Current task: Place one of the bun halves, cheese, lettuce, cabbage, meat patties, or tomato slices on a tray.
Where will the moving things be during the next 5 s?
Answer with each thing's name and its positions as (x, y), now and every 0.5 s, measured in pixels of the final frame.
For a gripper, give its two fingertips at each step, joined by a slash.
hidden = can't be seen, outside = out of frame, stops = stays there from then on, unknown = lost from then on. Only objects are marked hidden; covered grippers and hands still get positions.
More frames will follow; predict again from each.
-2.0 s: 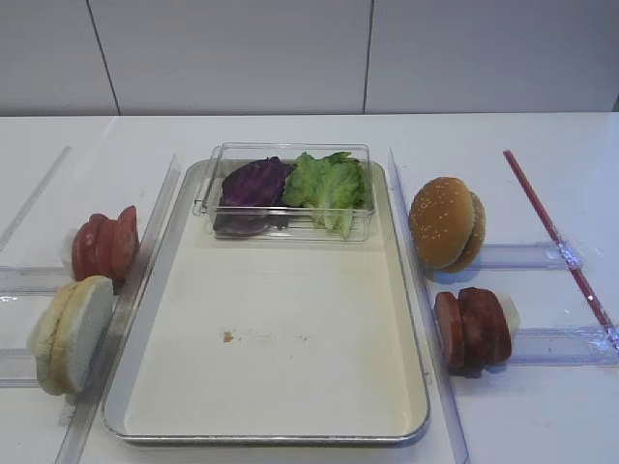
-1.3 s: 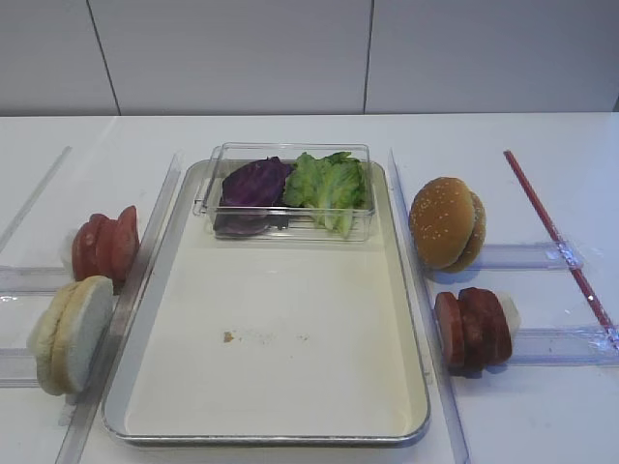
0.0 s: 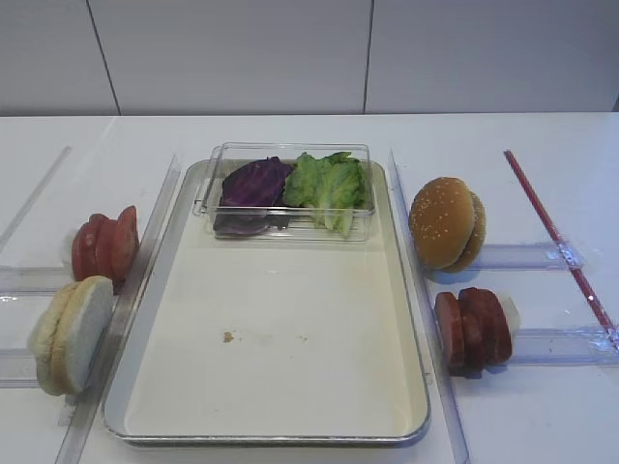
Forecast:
black robot gripper: outside outside outside outside outside (118, 293)/(70, 265) (136, 312)/(79, 282) (134, 318)/(76, 289) (127, 323)/(67, 293) (125, 321)/(65, 292) (131, 322)/(70, 297)

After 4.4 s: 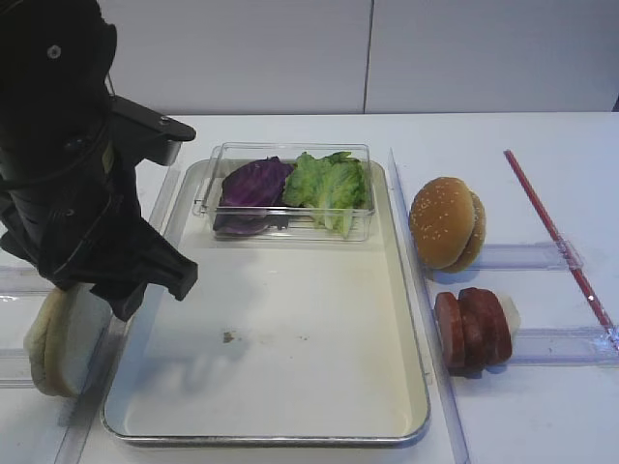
plain white bun half: (77, 337) (80, 338) (82, 339) (84, 339) (84, 339) (83, 338) (83, 338) (79, 337) (77, 334) (146, 309) (221, 282)
pale golden bun half: (59, 339) (61, 340) (62, 340) (64, 340) (61, 340) (57, 339) (59, 339) (62, 340) (61, 340) (74, 341) (88, 342)
black robot gripper: (124, 320)/(64, 290) (130, 322)/(69, 295) (135, 324)/(74, 301) (141, 326)/(79, 306) (129, 334)/(71, 316) (116, 343)/(62, 327) (103, 340)/(65, 331) (94, 338)/(69, 331) (92, 334)/(69, 326) (155, 305)/(132, 298) (225, 274)/(201, 268)

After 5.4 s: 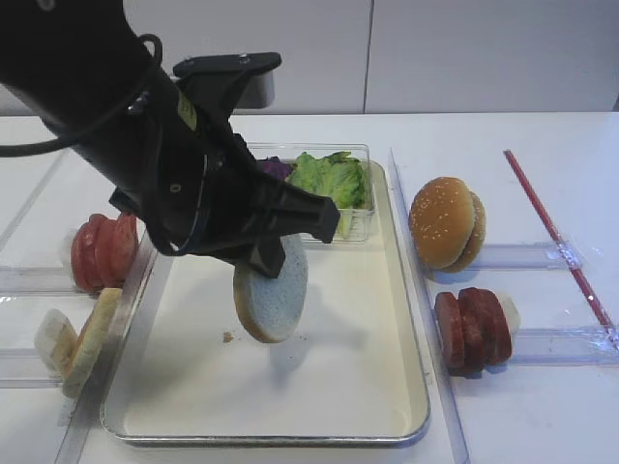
plain white bun half: (271, 287) (318, 296) (302, 308) (290, 307) (287, 307) (282, 310) (278, 315) (275, 316) stops
black robot gripper: (273, 277)/(249, 272) (317, 289)/(293, 286) (300, 301)/(278, 298) (287, 300)/(265, 297) (282, 301)/(261, 298) (285, 305)/(258, 305) (277, 309)/(251, 309) (232, 275)/(204, 268) (178, 229)/(144, 214) (143, 200)/(106, 179) outside

